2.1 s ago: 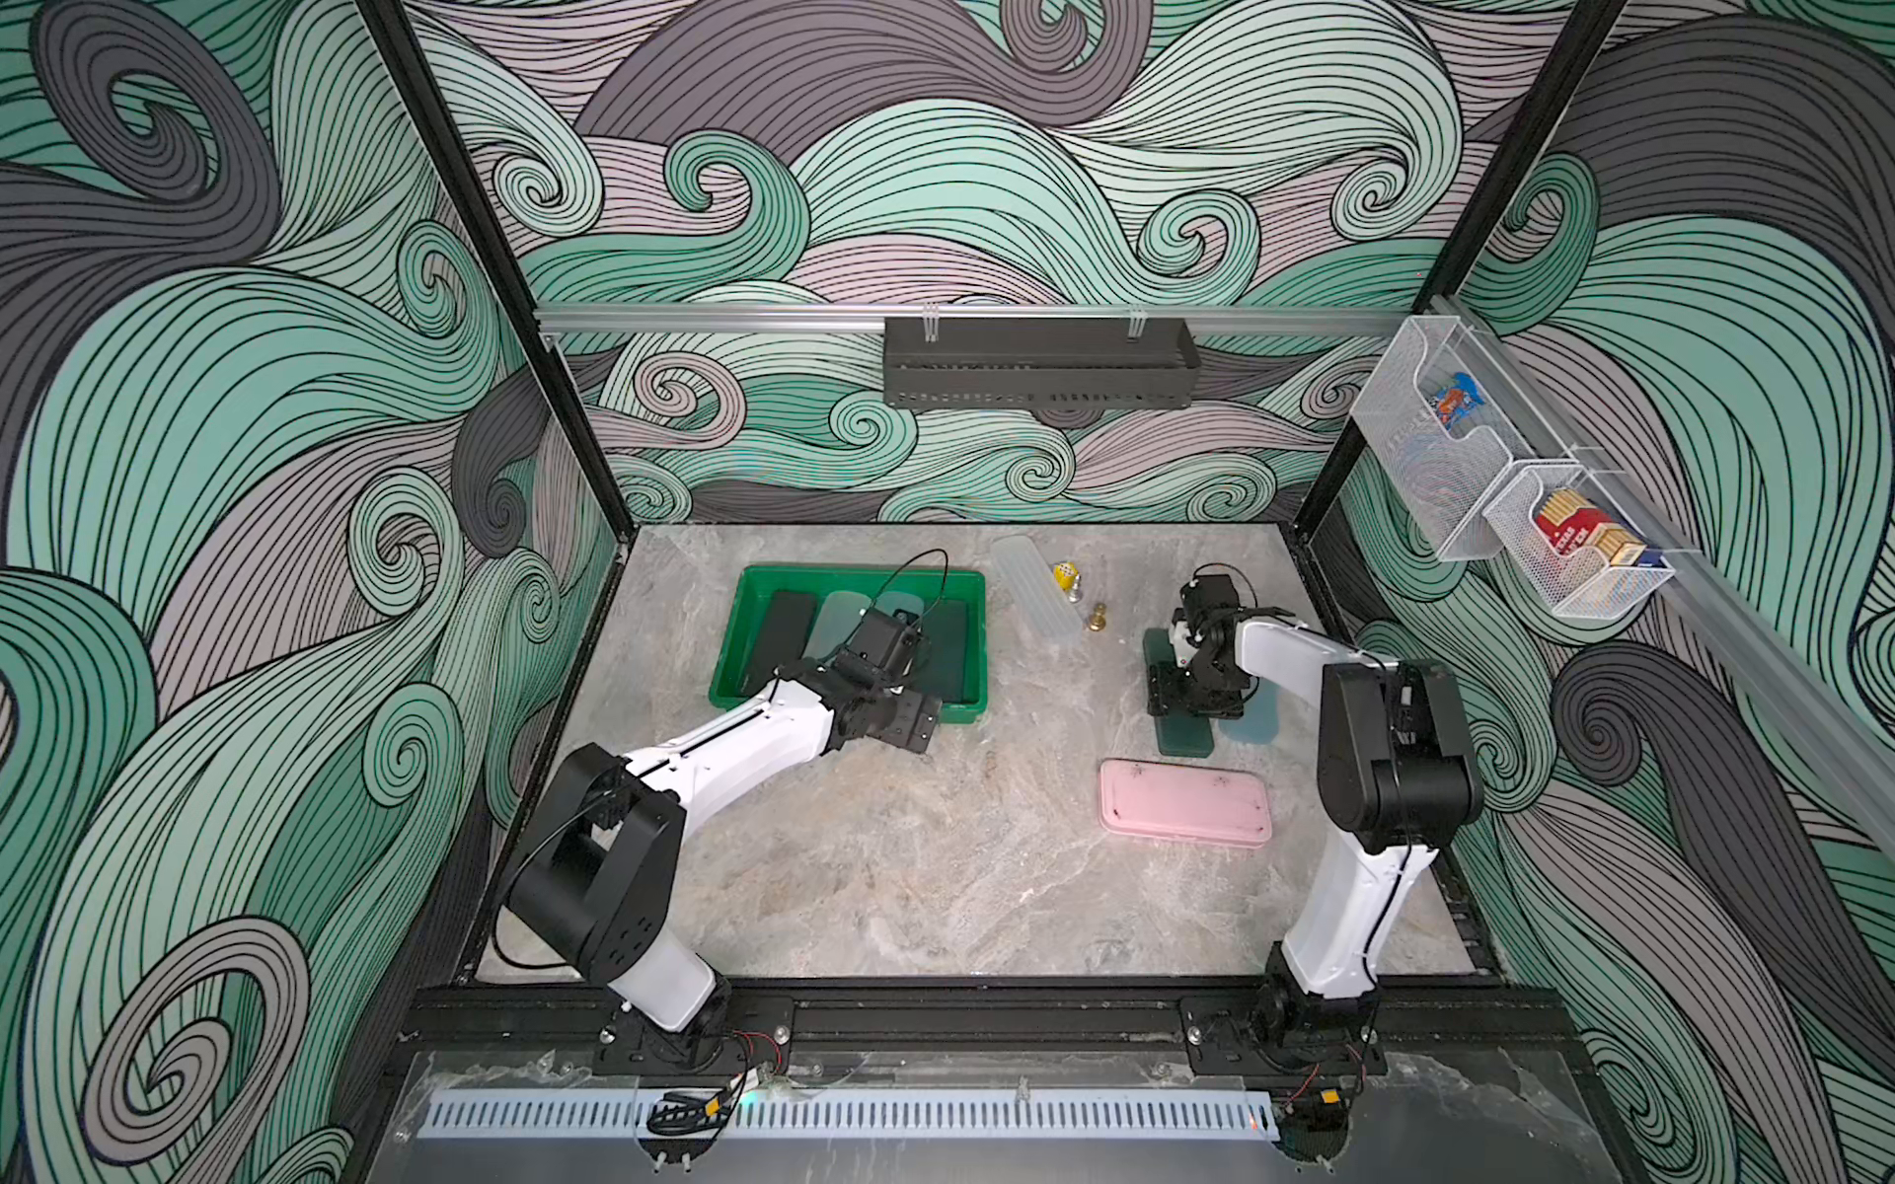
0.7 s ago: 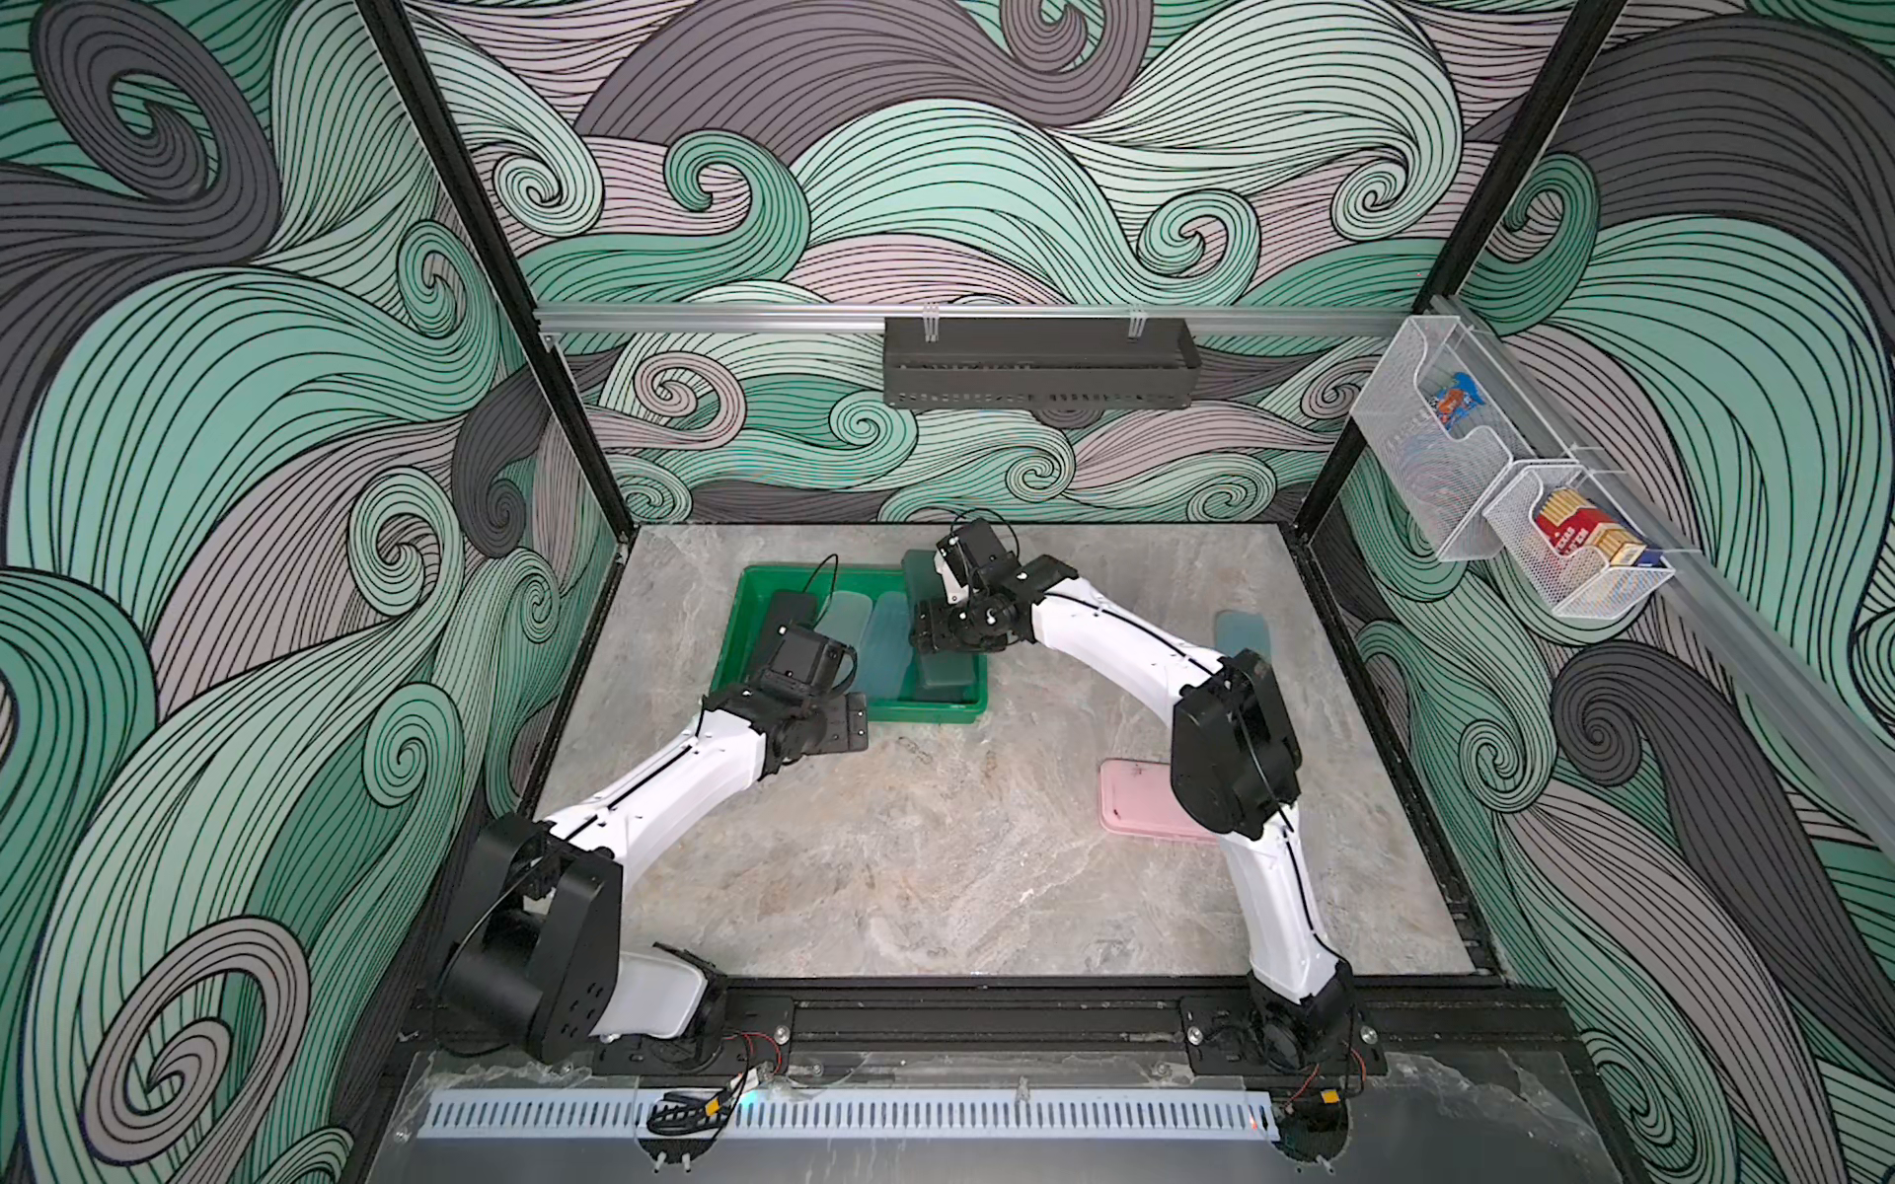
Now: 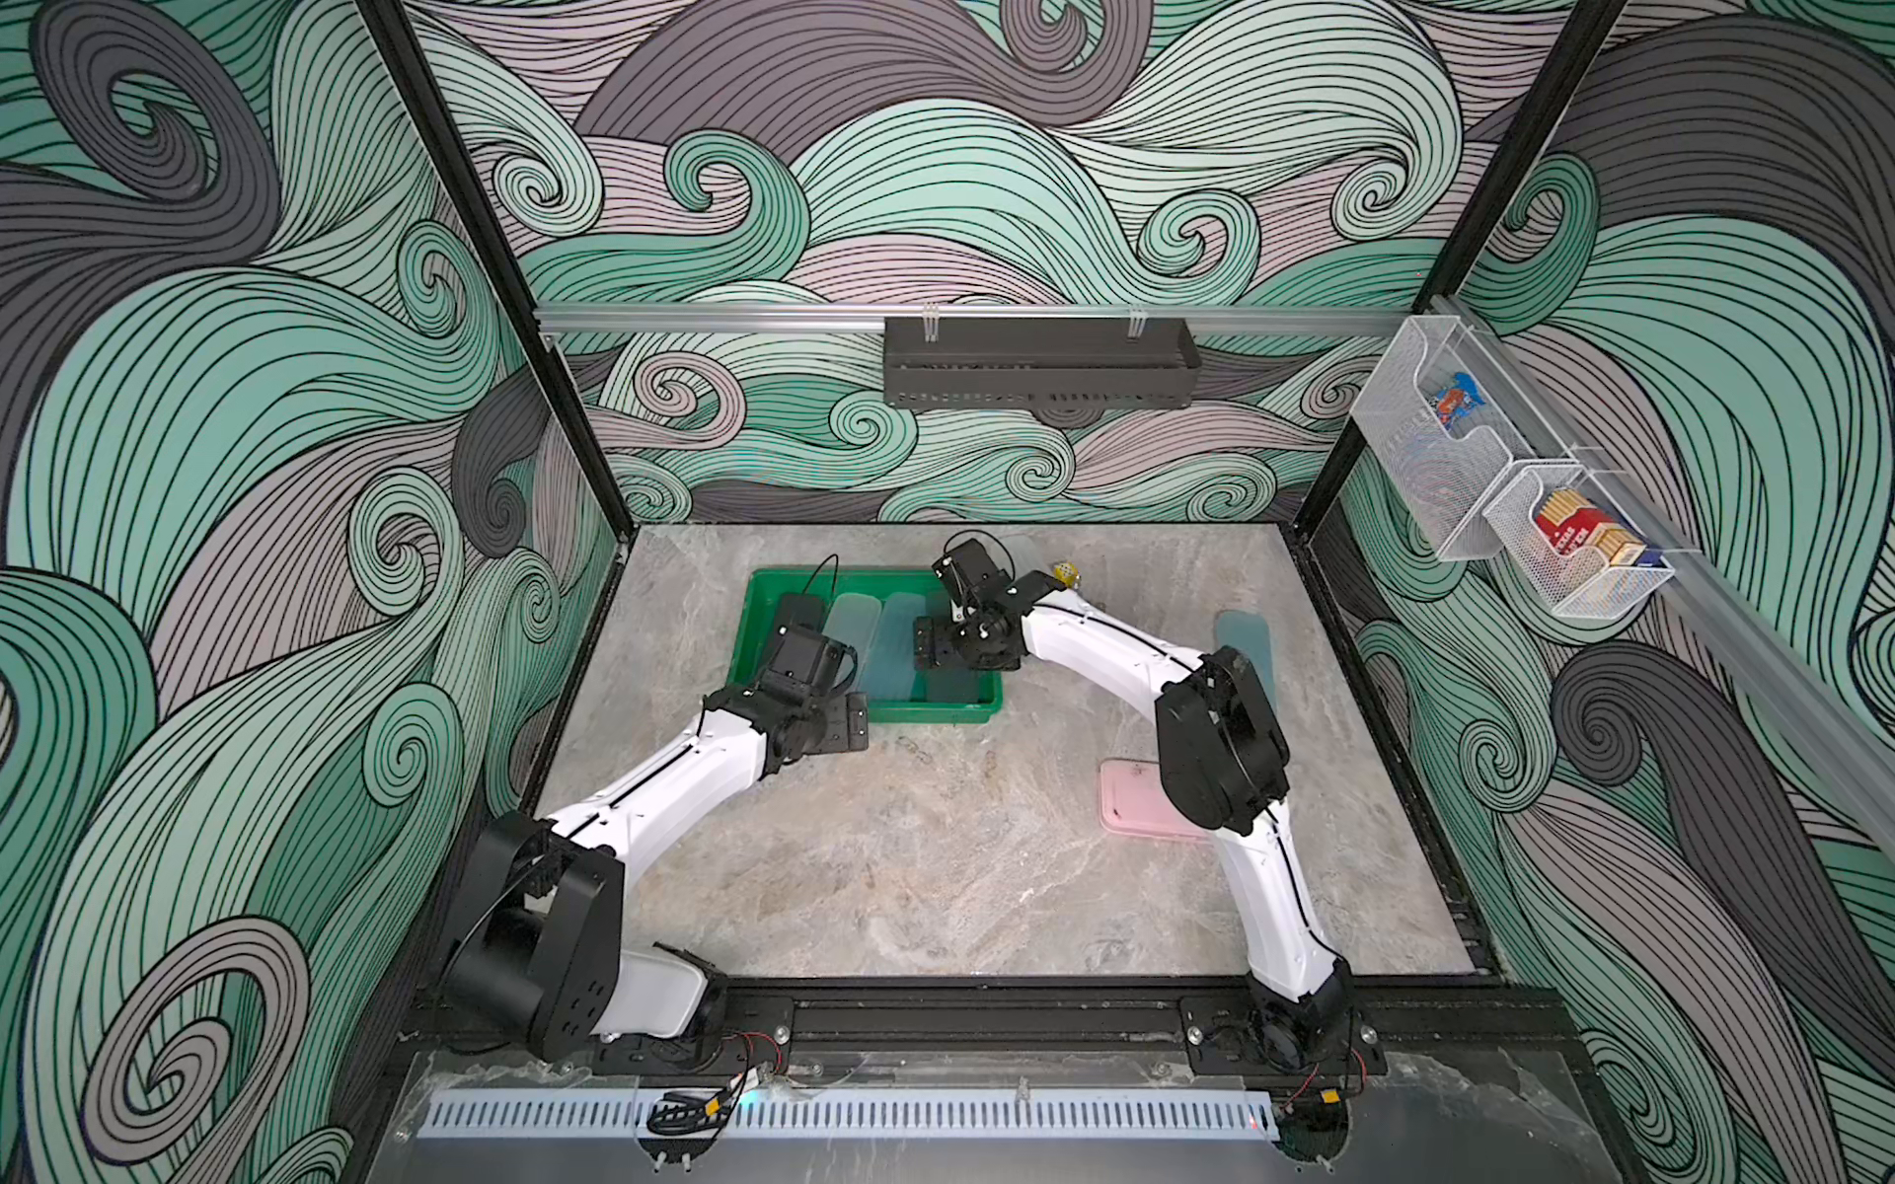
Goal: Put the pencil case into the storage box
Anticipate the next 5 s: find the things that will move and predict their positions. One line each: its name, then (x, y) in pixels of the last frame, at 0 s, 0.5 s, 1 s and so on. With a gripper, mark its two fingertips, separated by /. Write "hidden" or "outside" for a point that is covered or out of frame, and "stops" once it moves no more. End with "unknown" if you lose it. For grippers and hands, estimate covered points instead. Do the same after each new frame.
light blue pencil case: (1247, 678) (1247, 678) (1247, 678) (1247, 678) (1242, 674) (1222, 655) (1194, 633) (1008, 617) (908, 620) (894, 634) (891, 642)
robot's right gripper: (920, 654)/(984, 655) (1042, 627)/(1113, 631) (1199, 678)/(1273, 690) (1223, 686)/(1294, 704) (1211, 696)/(1280, 711) (1201, 693)/(1249, 702) (1173, 658)/(1221, 667) (977, 632)/(1023, 631) (886, 658)/(931, 657) (878, 644)/(922, 647) (877, 643)/(942, 648)

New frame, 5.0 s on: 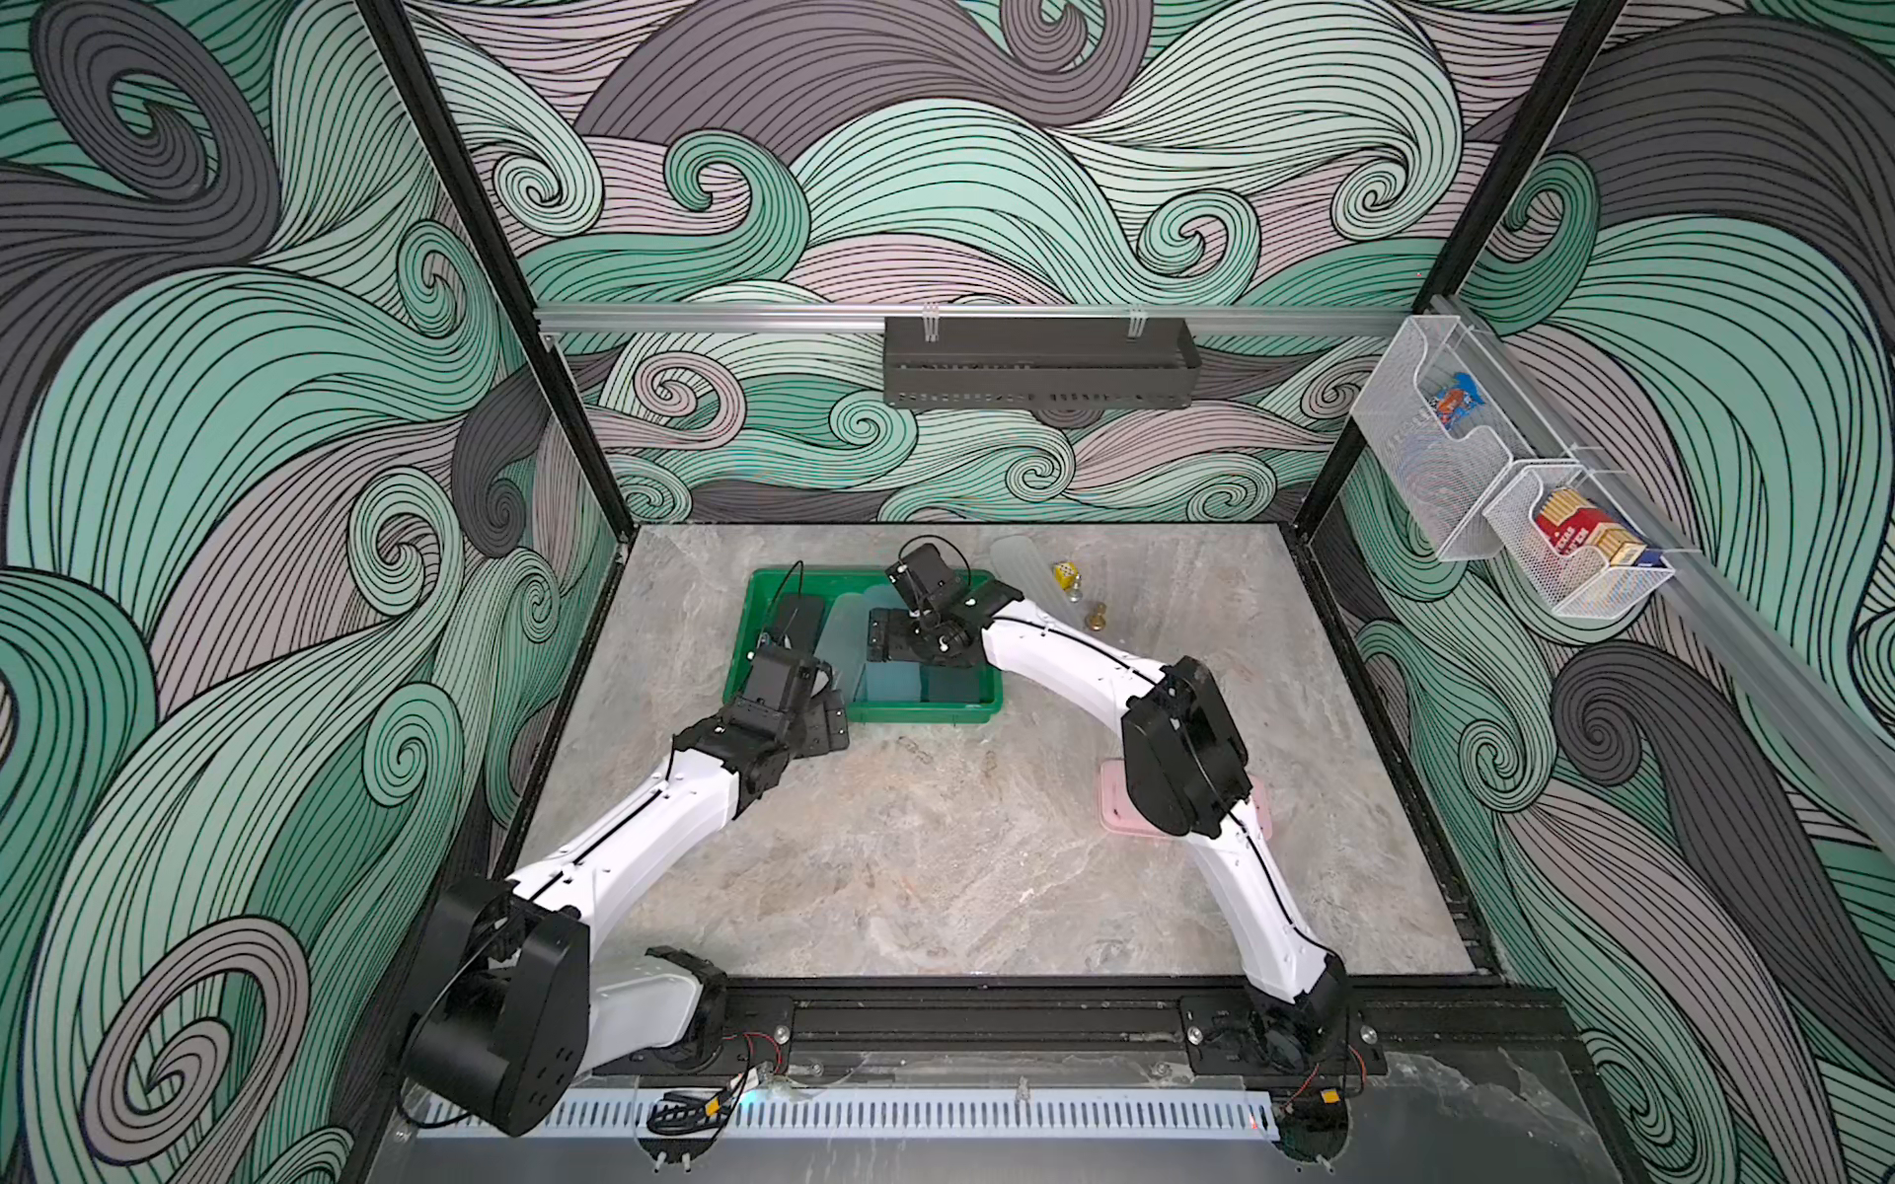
robot's left gripper: (760, 720)/(831, 709) (768, 718)/(839, 709) (786, 624)/(853, 618) (776, 641)/(838, 640) (796, 642)/(858, 643) (816, 645)/(878, 647) (793, 654)/(858, 655) stops
robot's right gripper: (874, 640)/(938, 646) (1066, 657)/(1139, 671) (1125, 706)/(1199, 718) (1102, 714)/(1171, 715) (1091, 698)/(1158, 697) (1085, 702)/(1151, 697) (1034, 657)/(1089, 634) (1019, 645)/(1073, 620) (1014, 631)/(1068, 609) stops

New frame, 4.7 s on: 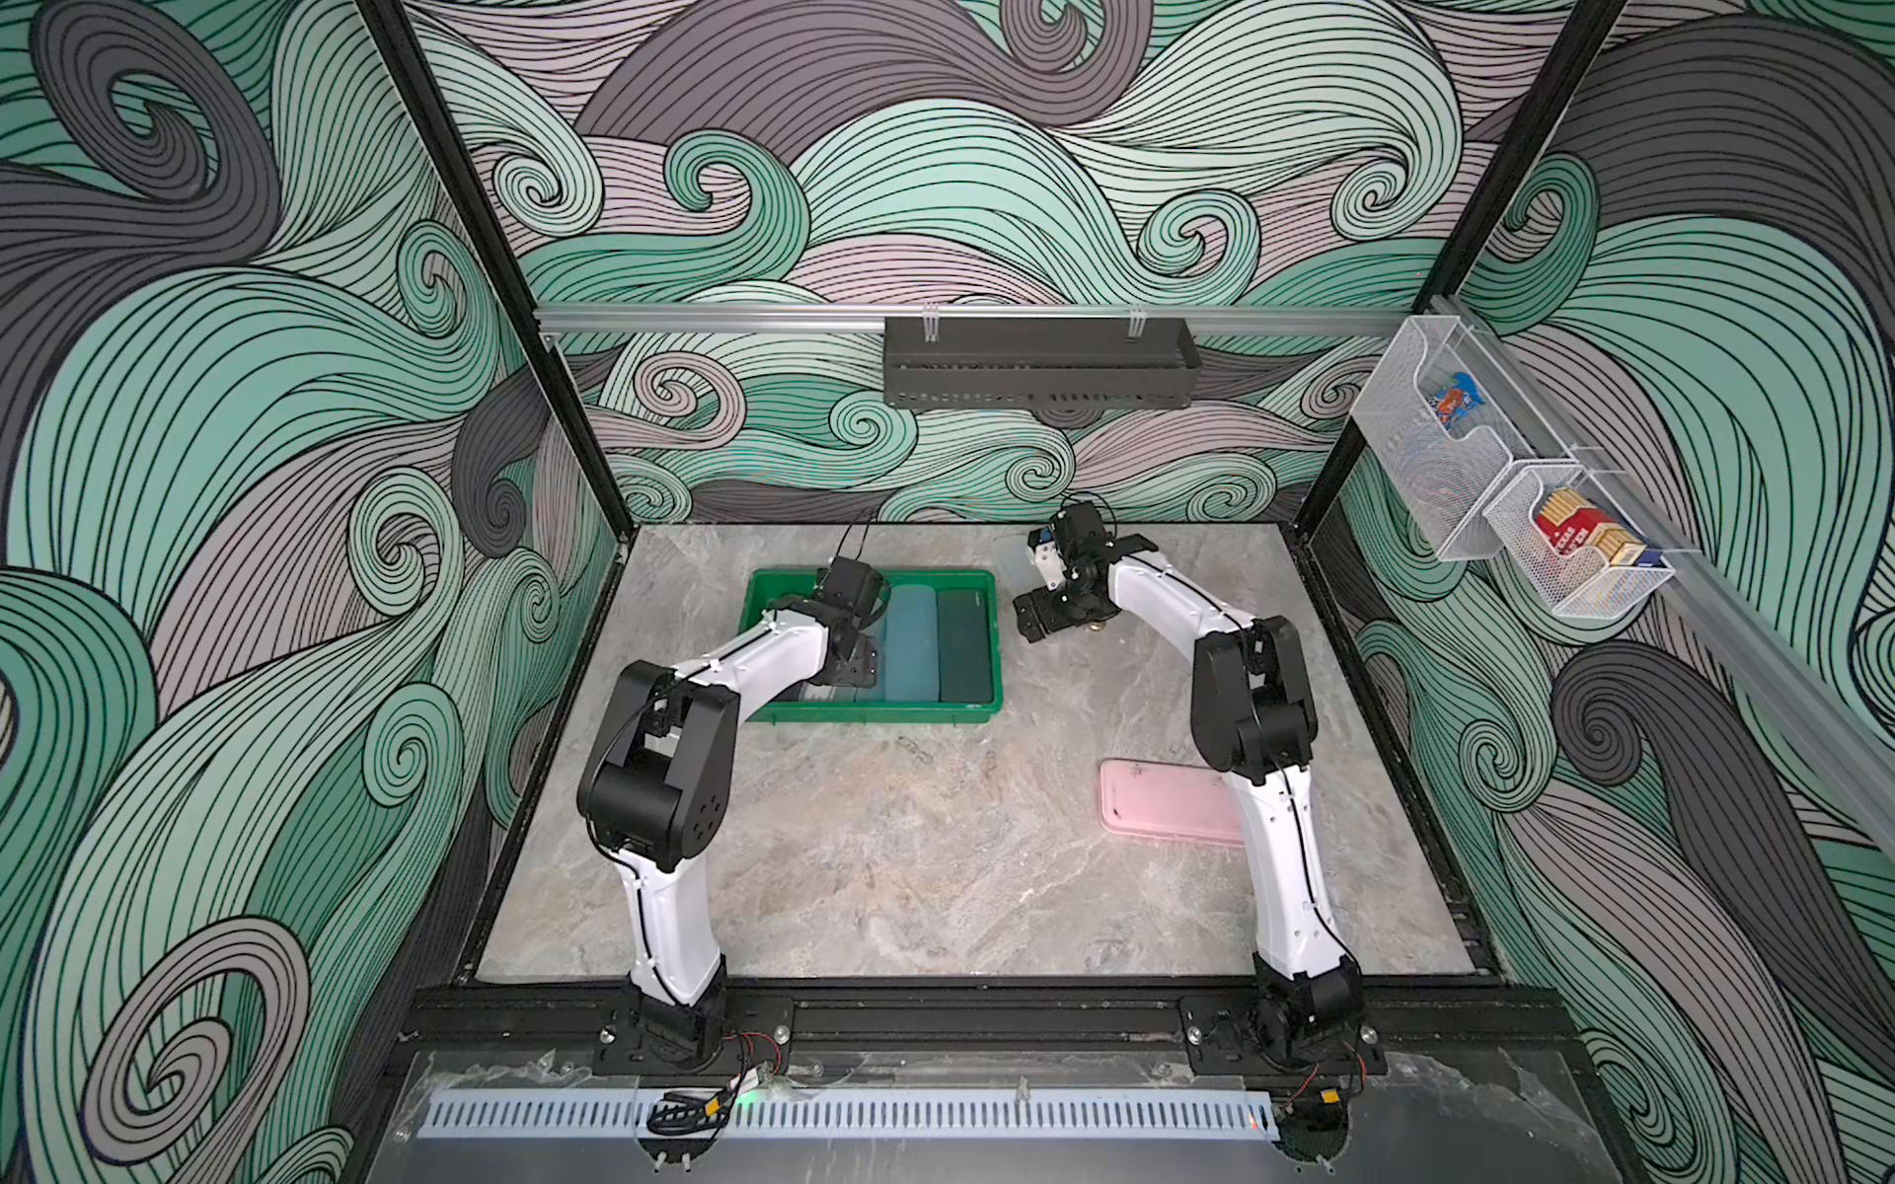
clear frosted pencil case: (1039, 598) (1042, 601) (1048, 607) (1059, 643) (1066, 663) (1066, 665) (1064, 671) (1057, 683) (1049, 695) stops
robot's left gripper: (786, 664)/(851, 667) (785, 664)/(851, 667) (786, 667)/(851, 670) (777, 682)/(844, 684) (776, 686)/(843, 687) (775, 685)/(843, 686) (775, 685)/(843, 686) (773, 686)/(841, 686) (696, 665)/(764, 646) (729, 663)/(771, 652) (750, 670)/(789, 663)
robot's right gripper: (1023, 628)/(1077, 610) (1023, 629)/(1077, 611) (1029, 637)/(1077, 620) (1039, 691)/(1086, 671) (1043, 709)/(1102, 686) (1043, 691)/(1102, 671) (1045, 693)/(1103, 674) (1050, 700)/(1095, 685) (1046, 670)/(1095, 660) (1031, 682)/(1081, 672) (1027, 697)/(1083, 683)

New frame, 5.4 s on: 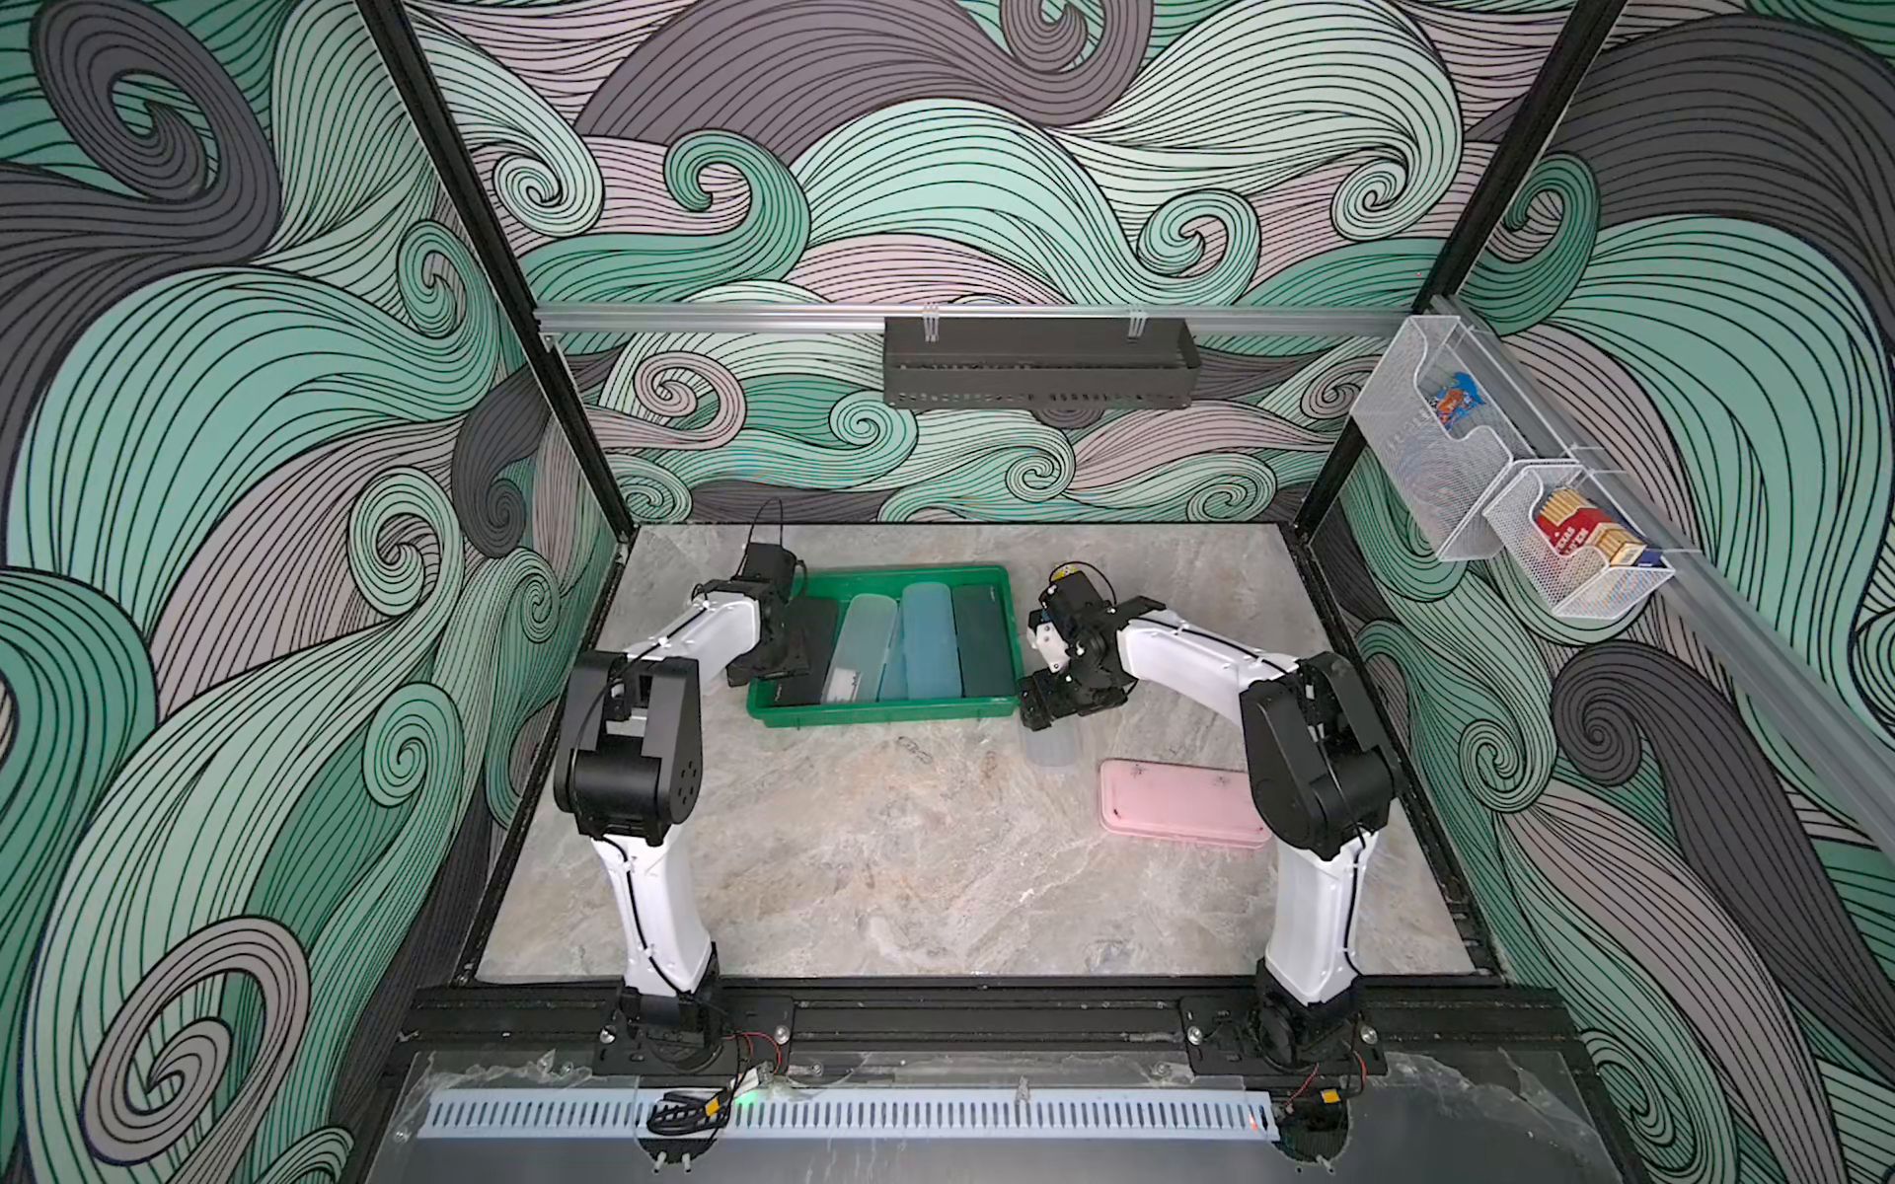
green storage box: (885, 642) (885, 642) (888, 645) (888, 645) (890, 645) (909, 643) stops
clear frosted pencil case: (1045, 702) (1051, 702) (1055, 705) (1056, 707) (1069, 713) (1101, 699) (1118, 660) (1047, 652) (1024, 638) (946, 642) (923, 640)
robot's left gripper: (753, 674)/(796, 667) (754, 675)/(797, 669) (755, 689)/(798, 684) (755, 690)/(798, 685) (755, 691)/(799, 686) (779, 691)/(823, 691) (795, 692)/(839, 697) stops
robot's right gripper: (1025, 721)/(1080, 705) (1034, 718)/(1073, 707) (1038, 738)/(1100, 719) (1017, 739)/(1079, 720) (1033, 739)/(1083, 724) (1069, 738)/(1118, 729) (1083, 693)/(1134, 685) (1014, 667)/(1061, 654) (1014, 658)/(1060, 645) (931, 662)/(973, 645) (908, 658)/(950, 640)

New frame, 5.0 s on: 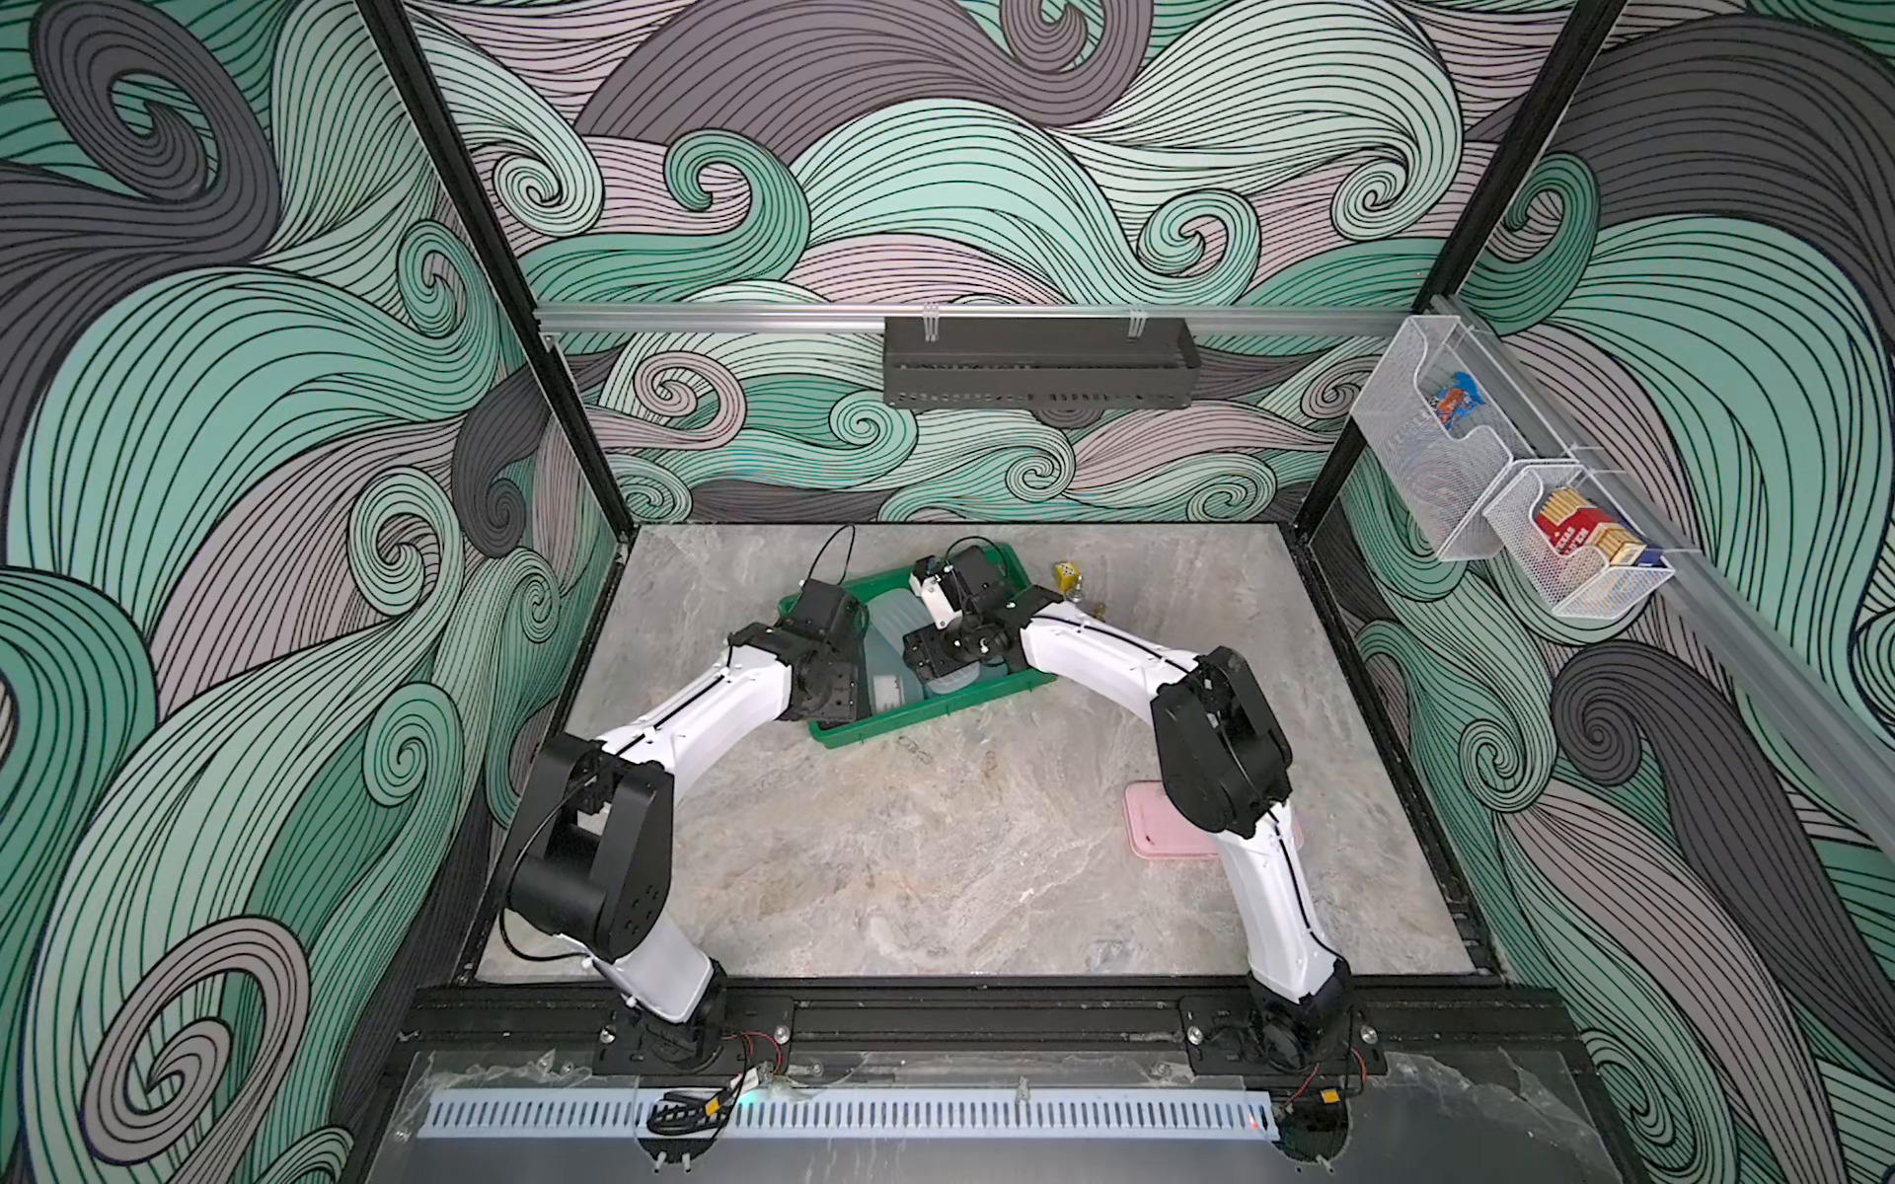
green storage box: (921, 639) (921, 639) (921, 639) (921, 639) (921, 639) (921, 639) (921, 639) (921, 639) (942, 653) (968, 670) (989, 684)
dark green pencil case: (1004, 622) (1004, 622) (1004, 622) (1004, 622) (1004, 622) (1004, 622) (1004, 622) (1004, 622) (1027, 634) (1055, 650) (1078, 663)
light blue pencil case: (953, 630) (956, 630) (959, 628) (962, 628) (962, 628) (962, 628) (962, 628) (962, 628) (982, 641) (1007, 658) (1027, 672)
clear frosted pencil case: (924, 639) (906, 645) (906, 645) (912, 642) (912, 642) (912, 642) (912, 642) (912, 642) (930, 655) (953, 671) (971, 684)
robot's left gripper: (788, 698)/(839, 699) (788, 701)/(839, 702) (739, 698)/(811, 683) (735, 702)/(807, 686) (736, 703)/(808, 686) (736, 707)/(808, 690) (739, 708)/(811, 692) (739, 708)/(811, 692) (739, 710)/(810, 694) (776, 702)/(848, 695) (939, 746)/(1008, 765)
robot's right gripper: (909, 658)/(951, 640) (898, 660)/(953, 637) (859, 644)/(896, 624) (833, 684)/(867, 664) (841, 669)/(877, 650) (871, 667)/(911, 648) (966, 639)/(1008, 626) (961, 677)/(1002, 662) (986, 707)/(1027, 692) (1087, 715)/(1157, 710) (1198, 765)/(1276, 792)

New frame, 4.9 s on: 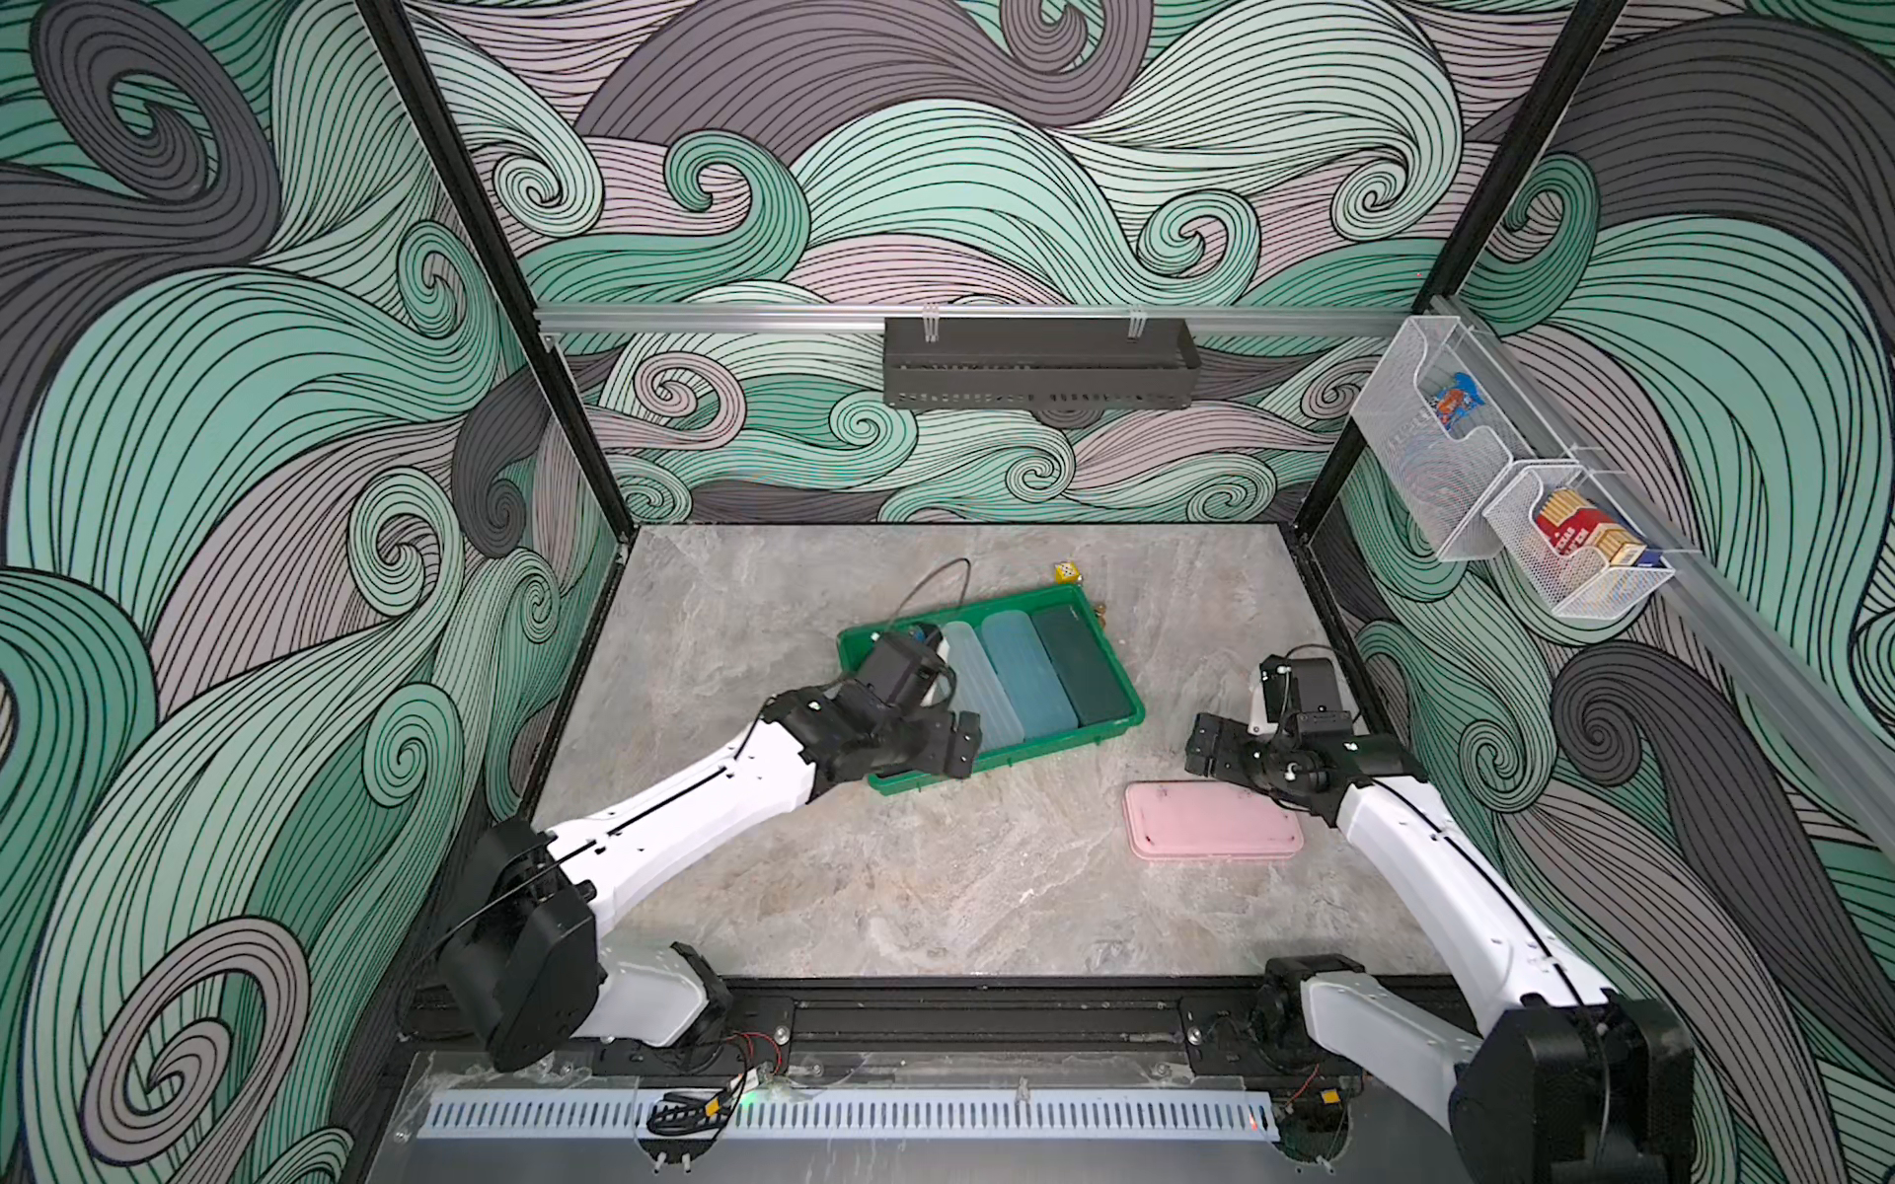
pink pencil case: (1211, 817) (1211, 817) (1211, 817) (1211, 817) (1211, 817) (1211, 817) (1211, 845) (1211, 860) stops
robot's left gripper: (909, 720)/(979, 736) (1001, 803)/(1070, 820) (1047, 814)/(1117, 829) (1020, 824)/(1090, 839) (992, 832)/(1063, 846) (987, 826)/(1058, 841) (972, 827)/(1044, 842) (959, 834)/(1031, 850) (1007, 839)/(1078, 868) (1111, 867)/(1168, 935) (1138, 875)/(1198, 940)
robot's right gripper: (1189, 746)/(1266, 770) (1226, 777)/(1305, 814) (1202, 782)/(1277, 817) (1167, 766)/(1234, 800) (1185, 782)/(1257, 821) (1254, 787)/(1332, 831) (1202, 781)/(1272, 820) (1211, 782)/(1282, 829) (1212, 801)/(1283, 854) (1249, 753)/(1318, 808) (1255, 741)/(1318, 797)

